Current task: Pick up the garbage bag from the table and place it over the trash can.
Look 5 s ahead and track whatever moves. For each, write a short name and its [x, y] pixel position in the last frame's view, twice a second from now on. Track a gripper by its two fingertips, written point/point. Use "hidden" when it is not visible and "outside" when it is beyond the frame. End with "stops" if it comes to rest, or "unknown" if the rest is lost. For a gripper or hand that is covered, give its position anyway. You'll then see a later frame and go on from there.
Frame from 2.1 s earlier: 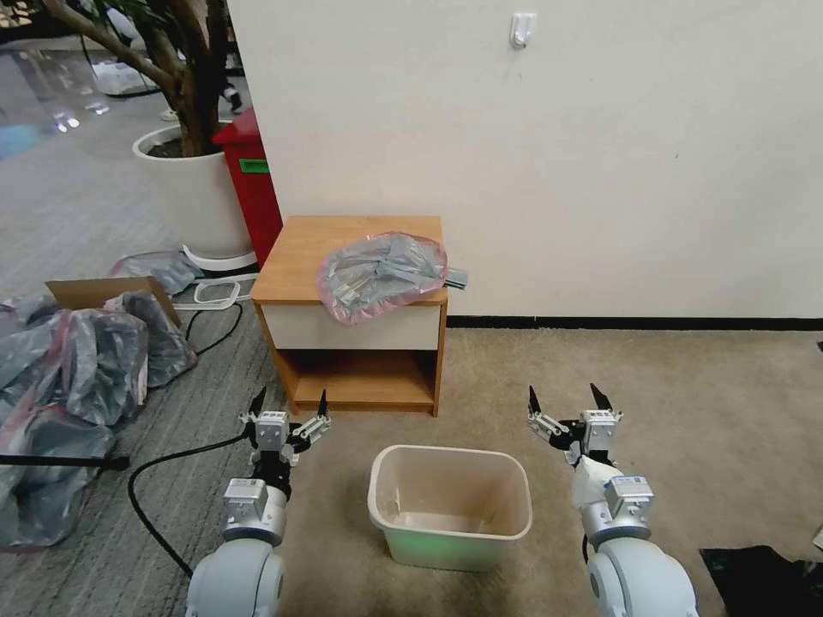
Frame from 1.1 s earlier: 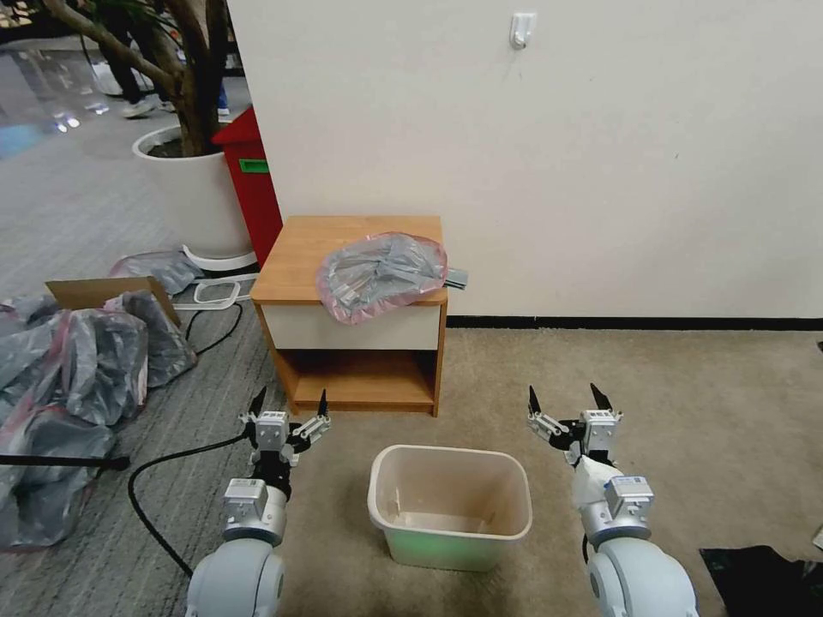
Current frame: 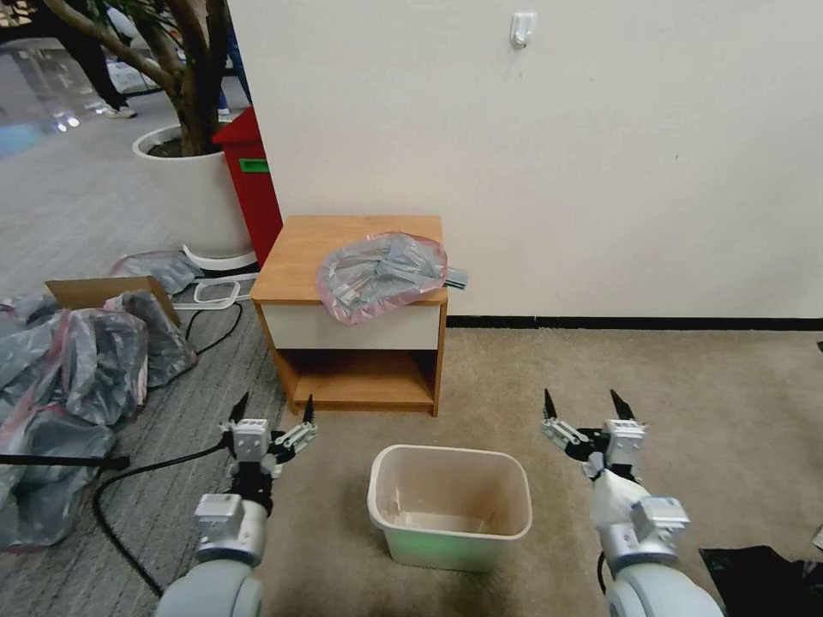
grey garbage bag with pink rim: [385, 276] [385, 276] [385, 276] [385, 276] [385, 276] [385, 276] [388, 276] [393, 276] [390, 310] [352, 458] [384, 483]
robot's left gripper: [251, 391]/[313, 393] [207, 416]/[280, 418] [211, 426]/[282, 430] [205, 419]/[279, 422] [201, 427]/[275, 430] [206, 427]/[280, 430] [208, 429]/[281, 433] [210, 430]/[283, 435] [210, 429]/[283, 435] [212, 420]/[285, 425] [213, 416]/[285, 421]
robot's right gripper: [609, 391]/[545, 390] [642, 420]/[573, 408] [639, 415]/[570, 405] [583, 370]/[533, 357] [501, 323]/[484, 292] [468, 310]/[461, 275] [452, 288]/[449, 268] [461, 273]/[461, 273] [464, 304]/[464, 304] [423, 419]/[423, 419] [475, 444]/[475, 443]

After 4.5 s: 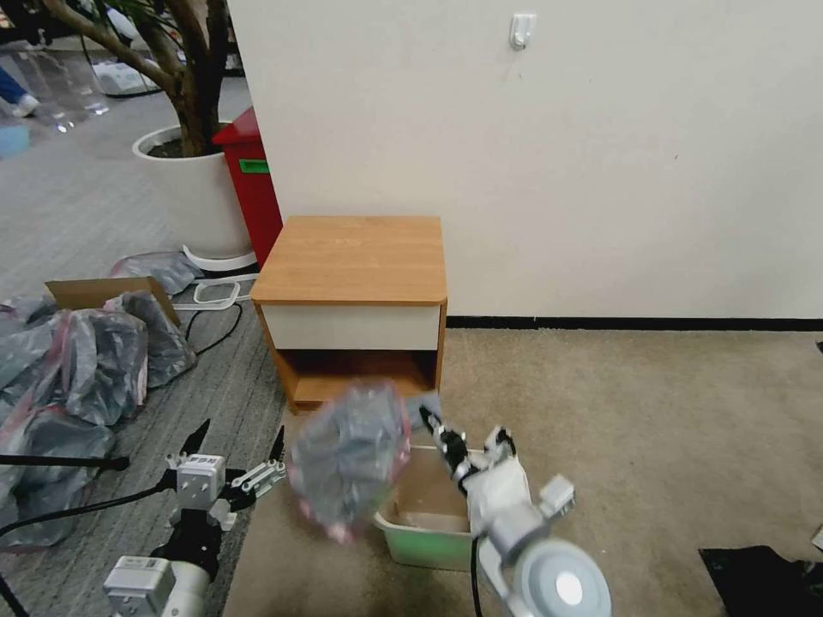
grey garbage bag with pink rim: [352, 458] [384, 483] [403, 502] [403, 509] [401, 511] [399, 510] [401, 510] [407, 511] [414, 511] [418, 508] [419, 502]
robot's left gripper: [212, 420]/[285, 425] [213, 416]/[285, 421] [216, 417]/[287, 421] [214, 418]/[285, 422] [215, 415]/[287, 419] [262, 422]/[328, 431] [297, 462]/[353, 469] [342, 470]/[376, 476] [360, 469]/[388, 474] [369, 469]/[391, 474] [369, 467]/[385, 469]
robot's right gripper: [423, 419]/[423, 419] [475, 444]/[475, 443] [486, 463]/[486, 462] [482, 472]/[480, 470] [510, 485]/[491, 464] [534, 477]/[503, 445] [537, 474]/[505, 440] [533, 476]/[500, 441] [533, 479]/[500, 445] [527, 480]/[493, 446] [543, 479]/[508, 444]

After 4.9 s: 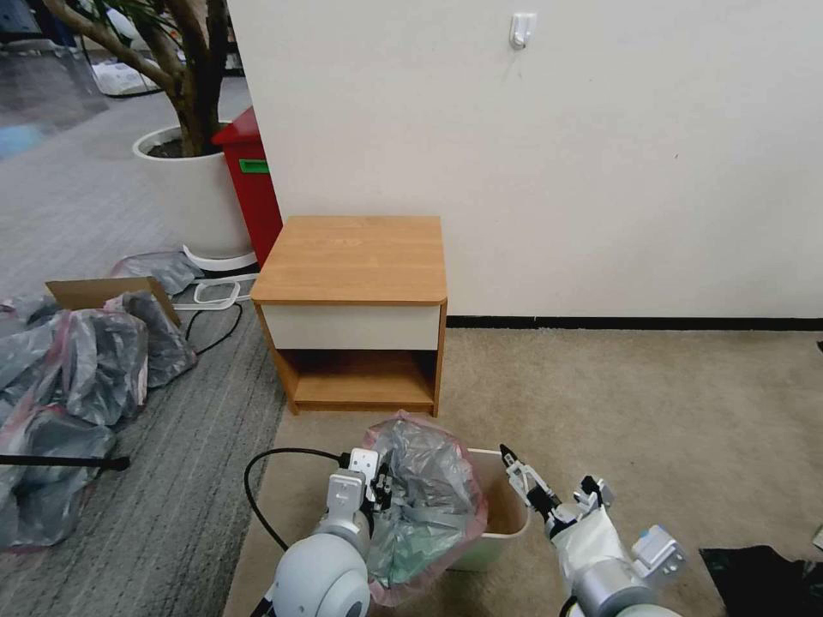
grey garbage bag with pink rim: [419, 504] [416, 492] [414, 480] [411, 470] [410, 468] [407, 470] [410, 470] [416, 464] [411, 465] [400, 459] [403, 459]
cream plastic trash can: [447, 505] [446, 492] [444, 479] [442, 467] [440, 464] [439, 466] [437, 471] [435, 470] [432, 467] [422, 458] [426, 459]
robot's left gripper: [368, 463]/[386, 466] [375, 475]/[381, 476] [374, 443]/[379, 443] [370, 425]/[374, 425] [370, 420]/[374, 421] [367, 425]/[372, 425] [364, 430]/[369, 430] [368, 434]/[373, 435] [359, 431]/[363, 431] [349, 425]/[353, 425] [353, 423]/[357, 423]
robot's right gripper: [538, 482]/[504, 447] [545, 477]/[510, 442] [510, 449]/[455, 449] [491, 455]/[442, 447] [476, 444]/[442, 438] [460, 438]/[452, 436] [464, 427]/[464, 427] [500, 372]/[500, 372] [522, 374]/[517, 373] [485, 392]/[455, 397] [481, 398]/[442, 404]

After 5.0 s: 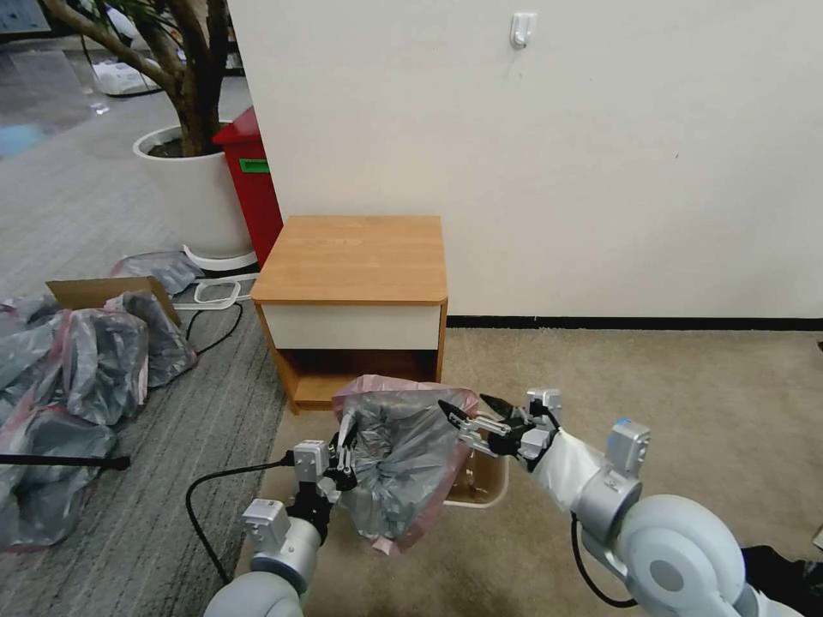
grey garbage bag with pink rim: [403, 459] [409, 454] [416, 449] [424, 445] [432, 446] [423, 447] [415, 442] [405, 432] [413, 427] [420, 422] [418, 417]
cream plastic trash can: [426, 459] [431, 463] [436, 466] [440, 468] [438, 463] [428, 450] [418, 449] [406, 438] [414, 433] [420, 430] [423, 433]
robot's left gripper: [353, 423]/[357, 423] [358, 423]/[362, 423] [363, 427]/[367, 428] [368, 431]/[372, 432] [367, 425]/[371, 425] [357, 421]/[361, 421] [351, 428]/[355, 427] [339, 419]/[343, 418] [345, 409]/[349, 409] [354, 408]/[358, 407] [359, 416]/[362, 415]
robot's right gripper: [481, 398]/[442, 404] [463, 399]/[446, 402] [457, 388]/[457, 388] [478, 360]/[478, 360] [512, 383]/[512, 383] [510, 404]/[509, 404] [524, 379]/[497, 379] [484, 427]/[432, 427] [475, 453]/[423, 450] [462, 448]/[417, 440] [439, 433]/[422, 430]

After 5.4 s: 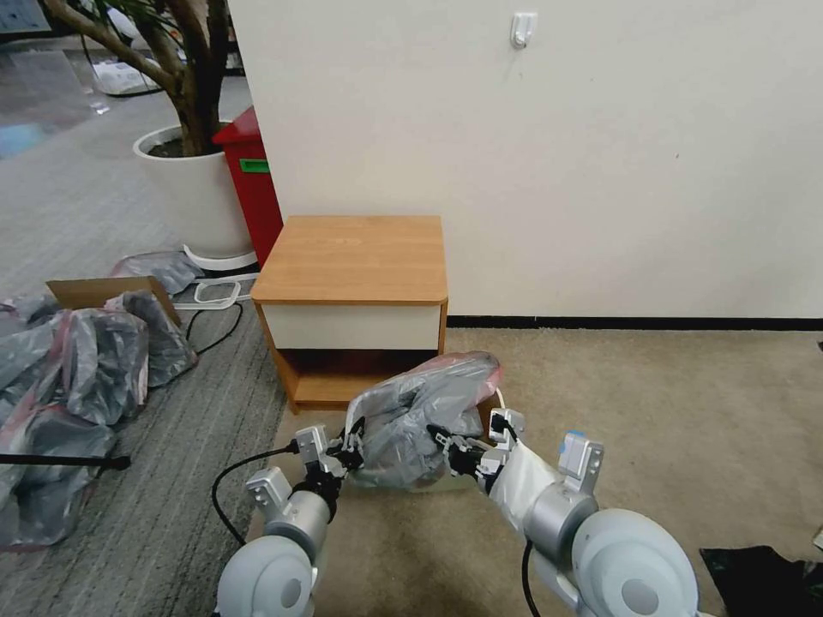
grey garbage bag with pink rim: [419, 420] [405, 409] [405, 405] [405, 404] [403, 409] [405, 411] [408, 410] [411, 411] [413, 411] [418, 411] [416, 422]
cream plastic trash can: [424, 433] [404, 423] [401, 417] [399, 416] [397, 421] [400, 423] [403, 423] [406, 423] [408, 424] [412, 428] [406, 430]
robot's left gripper: [359, 418]/[363, 417] [336, 409]/[339, 407] [330, 409]/[333, 407] [326, 408]/[329, 406] [322, 416]/[325, 414] [328, 421]/[331, 418] [332, 420]/[335, 418] [336, 421]/[338, 419] stops
robot's right gripper: [431, 429]/[430, 429] [445, 437]/[444, 437] [461, 436]/[461, 436] [472, 433]/[469, 432] [510, 392]/[482, 382] [488, 379]/[460, 349] [478, 376]/[456, 350] [470, 367]/[462, 358] [467, 360]/[467, 360] [473, 351]/[473, 351] [491, 376]/[491, 376]

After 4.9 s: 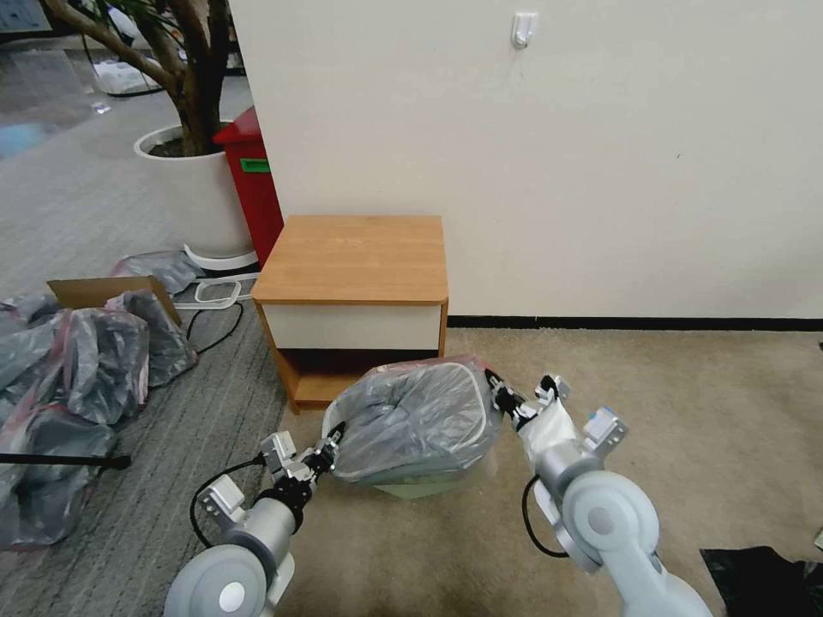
grey garbage bag with pink rim: [417, 422] [414, 423] [407, 423] [400, 423] [395, 436] [397, 440] [403, 437] [414, 437] [425, 437] [435, 437] [424, 438]
cream plastic trash can: [408, 431] [399, 425] [394, 424] [389, 423] [391, 436] [397, 442] [403, 441] [414, 441] [426, 442] [436, 442] [425, 444]
robot's left gripper: [341, 425]/[344, 423] [334, 420]/[337, 418] [332, 414]/[335, 412] [325, 413]/[327, 411] [324, 420]/[328, 419] [331, 410]/[335, 410] [337, 405]/[341, 404] [350, 400]/[355, 400] [357, 399]/[362, 400] stops
robot's right gripper: [486, 370]/[486, 370] [495, 386]/[495, 386] [494, 390]/[494, 390] [503, 386]/[496, 382] [499, 333]/[467, 333] [395, 384]/[386, 398] [384, 415]/[384, 415] [395, 423]/[394, 423] [400, 429]/[400, 429] stops

